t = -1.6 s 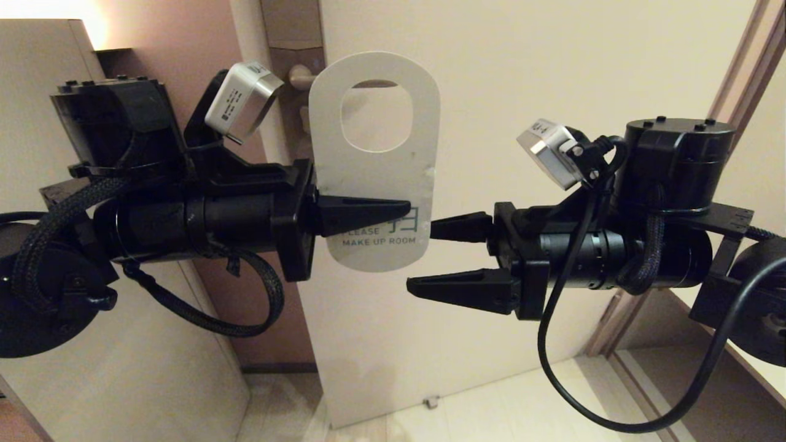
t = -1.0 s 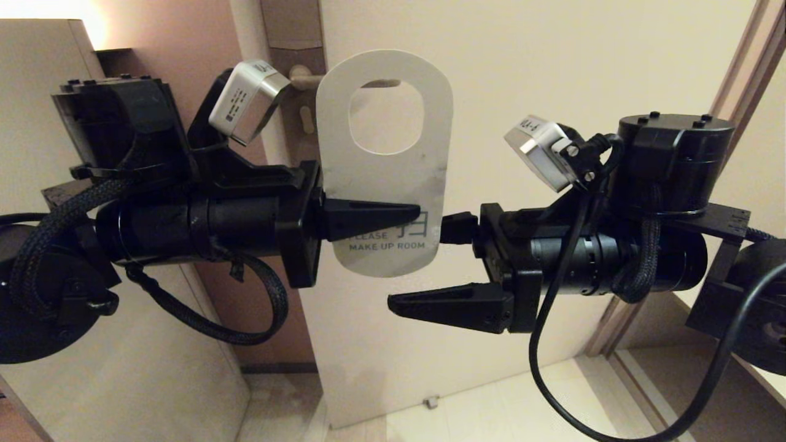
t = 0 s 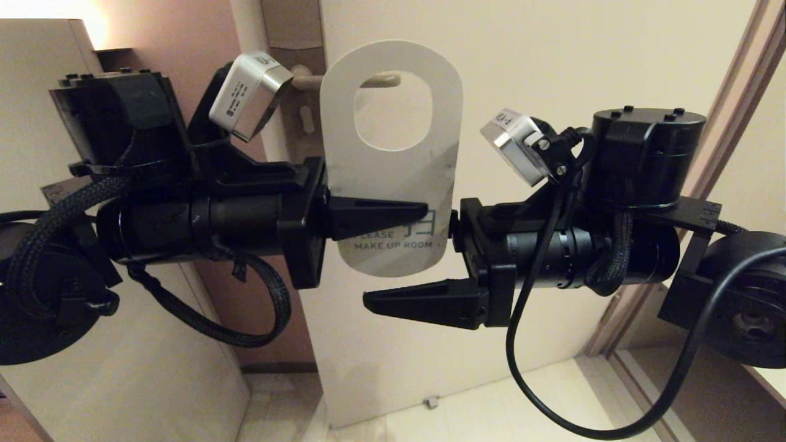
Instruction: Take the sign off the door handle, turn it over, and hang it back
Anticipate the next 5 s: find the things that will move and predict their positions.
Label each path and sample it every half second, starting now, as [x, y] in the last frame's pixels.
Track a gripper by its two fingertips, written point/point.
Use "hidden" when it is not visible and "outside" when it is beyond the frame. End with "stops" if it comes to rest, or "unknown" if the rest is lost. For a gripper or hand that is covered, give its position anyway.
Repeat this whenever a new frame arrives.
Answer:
robot's left gripper: [420, 208]/[421, 210] [420, 209]/[421, 211] [419, 210]/[420, 212] [419, 208]/[420, 210] [419, 208]/[419, 210] [419, 209]/[419, 211] [418, 209]/[419, 211] [420, 213]/[421, 215] [415, 215]/[419, 228] [405, 202]/[423, 249] [368, 193]/[388, 245]
robot's right gripper: [359, 297]/[376, 223] [358, 292]/[377, 221] [360, 278]/[381, 212] [359, 279]/[380, 213] [358, 280]/[379, 215] [360, 274]/[378, 220] [369, 244]/[369, 242] stops

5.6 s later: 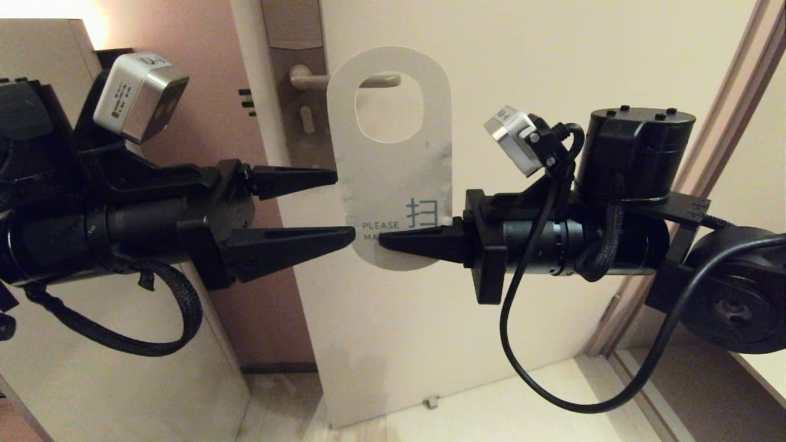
grey door hanger sign: [391, 161] [402, 150] [408, 149] [420, 144] [440, 138] [446, 138] [457, 131] [459, 124] [457, 129] [473, 131] [530, 128]
robot's left gripper: [331, 180]/[349, 233] [309, 178]/[322, 221] [295, 199]/[295, 201] [245, 224]/[245, 225] [191, 272]/[192, 273] [139, 316]/[141, 316] [92, 385]/[93, 386] outside outside outside outside
robot's right gripper: [378, 235]/[379, 234] [388, 221]/[389, 219] [393, 218]/[393, 217] [399, 208]/[400, 207] [419, 199]/[420, 198] [422, 198]/[423, 197] [432, 192]/[433, 190] [433, 185]/[434, 184] [431, 189]/[432, 188] [446, 186]/[447, 185] [490, 176]/[491, 175]

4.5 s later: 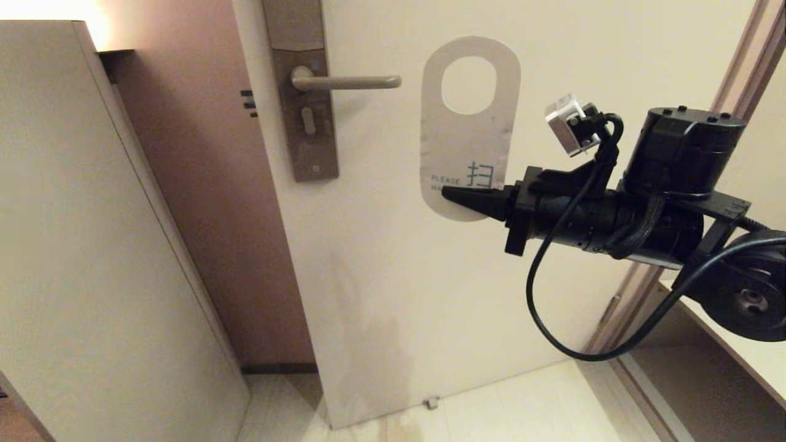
grey door hanger sign: [469, 131] [526, 128] [590, 128] [676, 171] [758, 281] [779, 382] hidden hidden hidden hidden hidden
robot's right gripper: [444, 187]/[445, 186] [486, 176]/[487, 176] [550, 174]/[551, 174] [634, 206]/[636, 206] [718, 324]/[720, 324] [755, 425]/[757, 424] outside outside outside stops

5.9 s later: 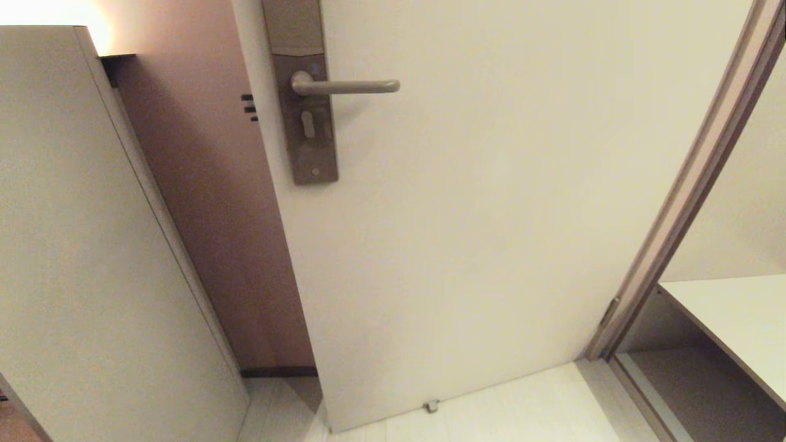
grey door hanger sign: hidden hidden hidden hidden hidden hidden hidden hidden hidden [766, 128] [691, 95]
robot's right gripper: outside outside outside outside outside outside outside outside outside [744, 164]/[746, 164] [631, 160]/[632, 159]

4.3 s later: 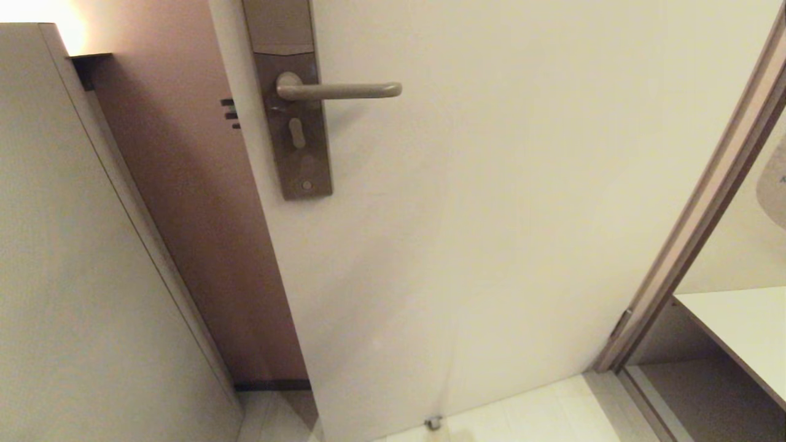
grey door hanger sign: [780, 179] [737, 93] [639, 98] [546, 98] [490, 97] [448, 89] [440, 95] [437, 97] [430, 104] [419, 112] [408, 112]
robot's right gripper: outside [679, 155]/[680, 155] [587, 167]/[588, 166] [515, 162]/[516, 162] [471, 156]/[473, 156] [437, 144]/[439, 143] [431, 144]/[433, 144] [430, 147]/[432, 147] [421, 152]/[423, 152] [414, 162]/[415, 161] [405, 161]/[407, 160]

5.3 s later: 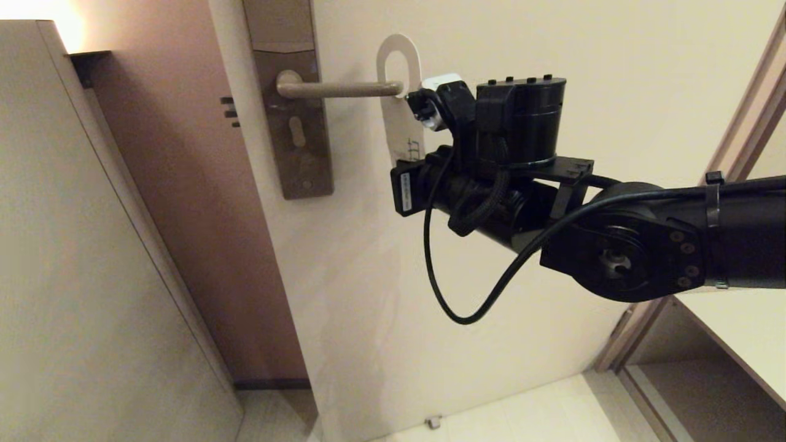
grey door hanger sign: [402, 110] [390, 116] [379, 121] [367, 126] [346, 137] [338, 143] [332, 144] stops
robot's right gripper: [399, 159]/[401, 159] [397, 161]/[399, 161] [391, 175]/[393, 175] [367, 174]/[369, 173] [343, 183]/[345, 182] [332, 194]/[334, 193] [317, 200]/[348, 192] [308, 194]/[372, 179] [326, 178]/[407, 161] [336, 166]/[428, 148] [373, 162]/[397, 157]

